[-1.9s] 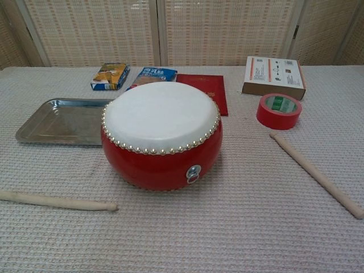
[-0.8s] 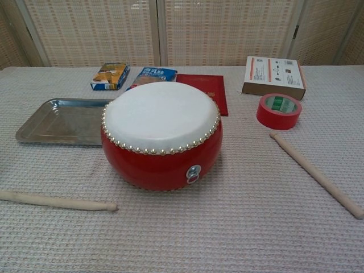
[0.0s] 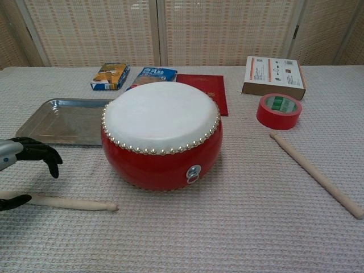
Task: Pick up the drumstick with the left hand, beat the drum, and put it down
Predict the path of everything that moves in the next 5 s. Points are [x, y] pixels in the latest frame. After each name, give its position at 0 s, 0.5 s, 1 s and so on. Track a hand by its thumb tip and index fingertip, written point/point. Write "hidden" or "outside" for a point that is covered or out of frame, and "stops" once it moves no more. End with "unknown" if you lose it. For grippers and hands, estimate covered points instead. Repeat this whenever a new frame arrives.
wooden drumstick: [56, 201] [56, 201] [56, 201] [56, 203] [54, 201] [54, 185] [41, 150] [38, 139] [32, 154] [33, 156] [39, 150]
left robot hand: [31, 197]/[56, 177] [52, 210]/[72, 192] [58, 210]/[76, 197] [66, 213]/[81, 201] [67, 212]/[77, 205] [63, 193]/[68, 183] [47, 156]/[43, 142] [32, 136]/[32, 119] [36, 128]/[29, 115] [45, 127]/[39, 116] [63, 132]/[59, 120]

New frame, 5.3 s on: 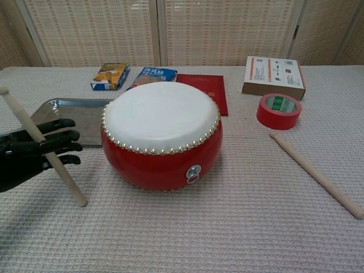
wooden drumstick: [45, 147] [44, 148] [48, 148] [52, 147] [56, 147] [56, 150] [56, 157] [72, 148] [74, 139] [78, 102] [93, 77]
left robot hand: [78, 135]/[75, 123] [89, 146]/[85, 134] [95, 154]/[94, 126] [98, 165]/[93, 140] [103, 176]/[95, 150] [108, 186]/[97, 160] [111, 195]/[99, 171] [106, 185]/[96, 172] [100, 175]/[89, 164] [86, 126]/[79, 113] [82, 85]/[79, 72]

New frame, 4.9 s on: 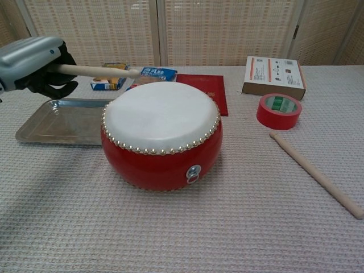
wooden drumstick: [86, 71] [118, 97] [116, 88] [115, 77] [112, 97] [113, 85] [118, 72] [117, 82] [115, 79] [114, 75] [112, 75]
left robot hand: [77, 83]/[73, 69] [100, 93]/[104, 83] [98, 91]/[101, 80] [97, 85]/[97, 74] [93, 98]/[97, 85] [94, 89]/[96, 77] [98, 80]/[98, 68] [96, 87]/[99, 75] [95, 84]/[97, 72] [94, 81]/[95, 69] [92, 82]/[93, 70]

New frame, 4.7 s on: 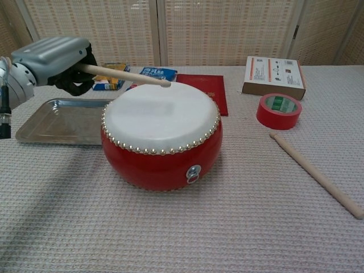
wooden drumstick: [113, 73] [111, 75] [108, 84] [90, 61] [87, 73] [90, 93] [93, 102] [95, 106] [95, 108] [98, 115] [98, 118]
left robot hand: [93, 81]/[94, 69] [91, 83]/[93, 71] [86, 90]/[89, 78] [71, 74]/[72, 62] [69, 84]/[70, 75] [71, 100]/[75, 94] [73, 107]/[85, 97] [74, 114]/[93, 88] [75, 118]/[94, 89] [73, 116]/[87, 91] [71, 112]/[89, 77]

